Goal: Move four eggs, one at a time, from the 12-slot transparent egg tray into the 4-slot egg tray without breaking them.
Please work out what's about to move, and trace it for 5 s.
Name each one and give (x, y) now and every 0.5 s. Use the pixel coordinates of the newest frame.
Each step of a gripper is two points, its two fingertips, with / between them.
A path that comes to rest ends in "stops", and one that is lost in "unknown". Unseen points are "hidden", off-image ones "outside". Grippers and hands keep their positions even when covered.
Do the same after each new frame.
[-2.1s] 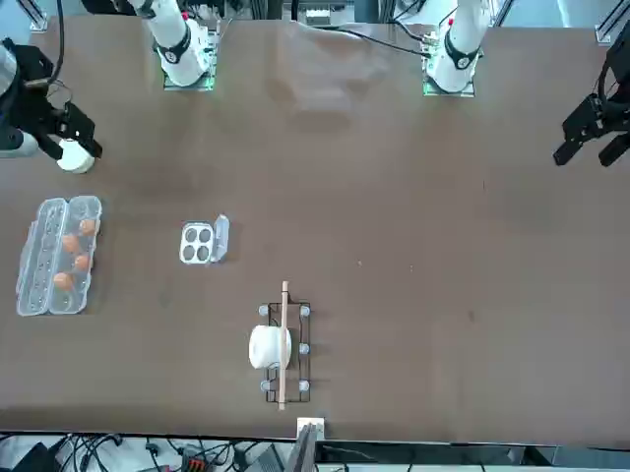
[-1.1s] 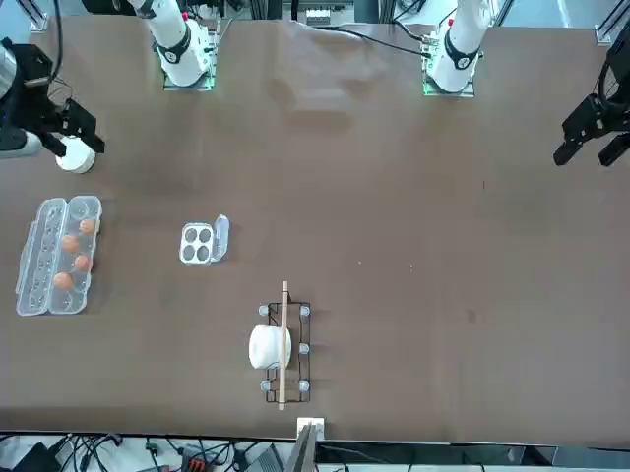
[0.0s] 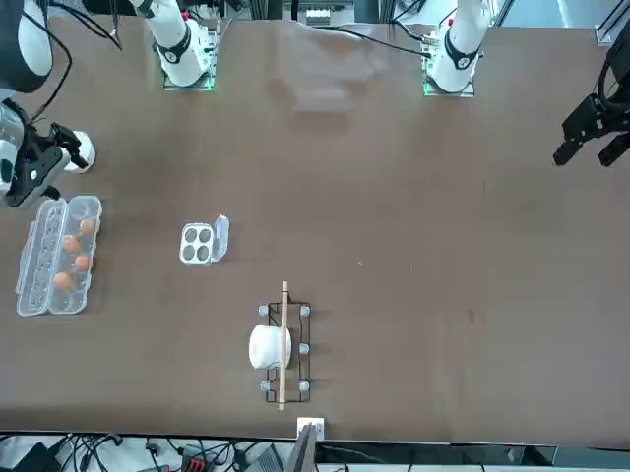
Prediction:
left gripper: (58, 196)/(86, 165) (55, 211)/(74, 177) (67, 233)/(77, 199) (81, 246)/(89, 213) (84, 242)/(92, 210) (85, 238)/(92, 207) (87, 238)/(94, 209) (89, 239)/(95, 211) (90, 238)/(96, 214) stops

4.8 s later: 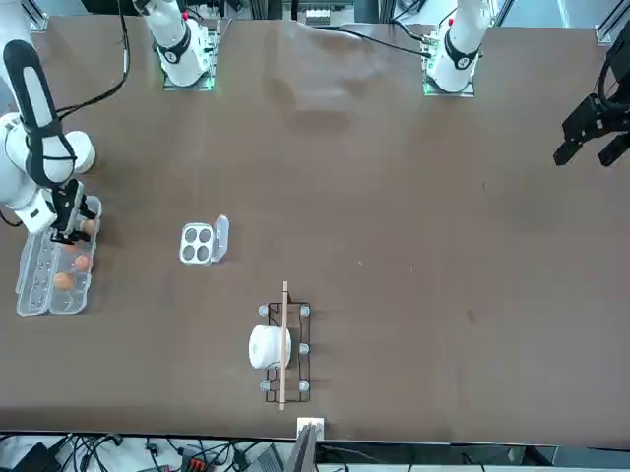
brown egg: (88, 227) (94, 221) (101, 215) (107, 209) (144, 212) (180, 214) (192, 223) (194, 229) (197, 232) (201, 234) (204, 233)
left gripper: (91, 238)/(96, 216) (96, 233)/(102, 210) (101, 227)/(109, 205) (106, 222)/(115, 199) (140, 223)/(151, 202) (174, 224)/(188, 206) (185, 232)/(201, 215) (187, 238)/(203, 221) (189, 241)/(205, 225) (192, 243)/(208, 227) (196, 242)/(212, 226)

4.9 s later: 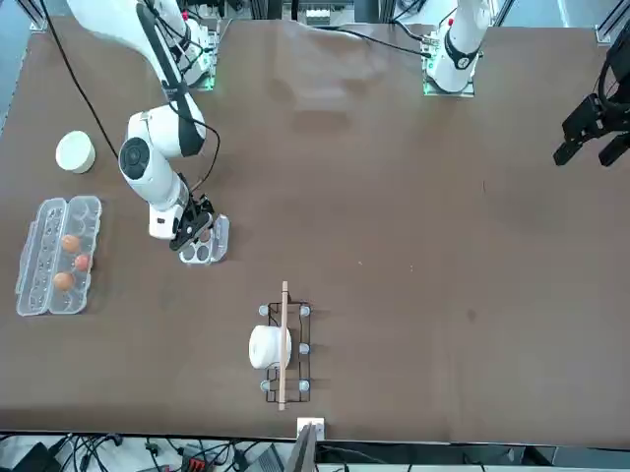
left gripper: (196, 242)/(212, 226) (196, 242)/(212, 226) (194, 244)/(214, 224) (178, 243)/(203, 220) (132, 249)/(153, 221) (93, 258)/(109, 226) (78, 276)/(89, 242) (76, 279)/(85, 246) (80, 274)/(87, 242) stops

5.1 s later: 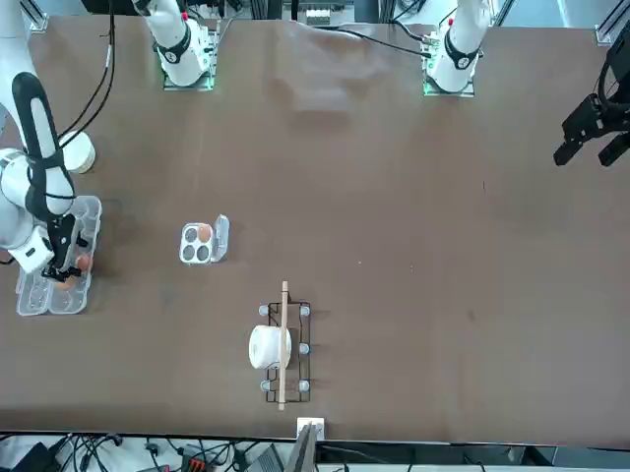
brown egg: (82, 263) (82, 263) (82, 263) (81, 262) (76, 257) (69, 246) (91, 236) (127, 230) (159, 232) (176, 236) (186, 241)
left gripper: (81, 272)/(88, 243) (82, 276)/(89, 247) (84, 276)/(90, 251) (84, 273)/(90, 251) (77, 269)/(83, 246) (69, 259)/(77, 235) (88, 248)/(99, 224) (121, 242)/(136, 221) (152, 242)/(168, 225) (168, 246)/(186, 232) (178, 250)/(195, 237)

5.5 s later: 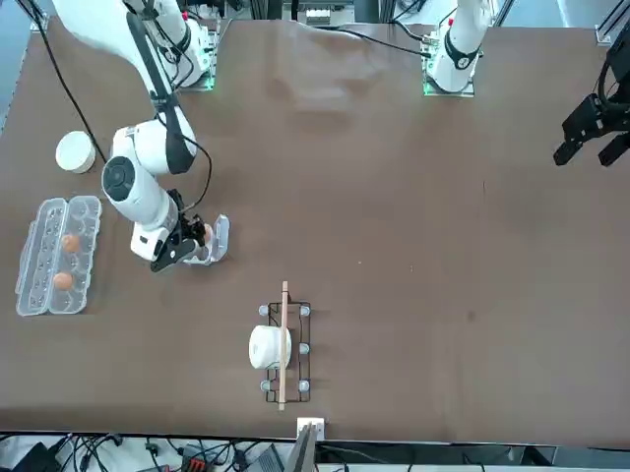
left gripper: (188, 254)/(204, 241) (190, 256)/(206, 242) (192, 256)/(208, 244) (192, 258)/(211, 242) (188, 259)/(211, 240) (152, 257)/(177, 237) (113, 253)/(133, 225) (83, 249)/(98, 217) (74, 253)/(86, 222) (67, 258)/(77, 227) (69, 262)/(77, 232)

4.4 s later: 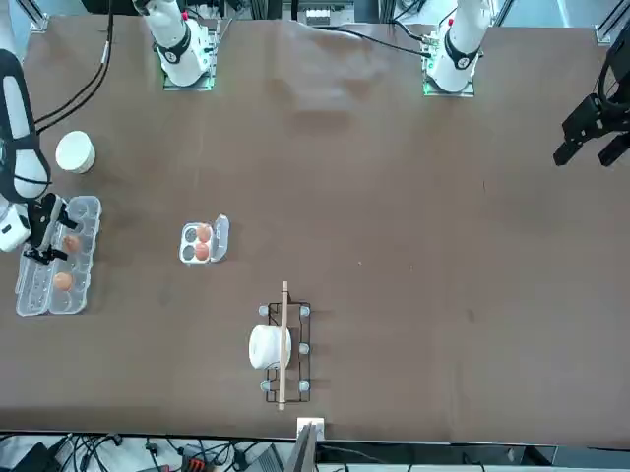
brown egg: (71, 243) (71, 243) (71, 243) (71, 243) (71, 243) (70, 243) (57, 239) (62, 236) (109, 238) (143, 236) (167, 234)
left gripper: (67, 257)/(77, 225) (69, 261)/(77, 230) (72, 262)/(78, 232) (72, 258)/(77, 231) (73, 255)/(78, 233) (72, 254)/(76, 232) (59, 251)/(65, 228) (63, 248)/(71, 223) (107, 250)/(118, 227) (139, 248)/(152, 226) (162, 244)/(176, 224)

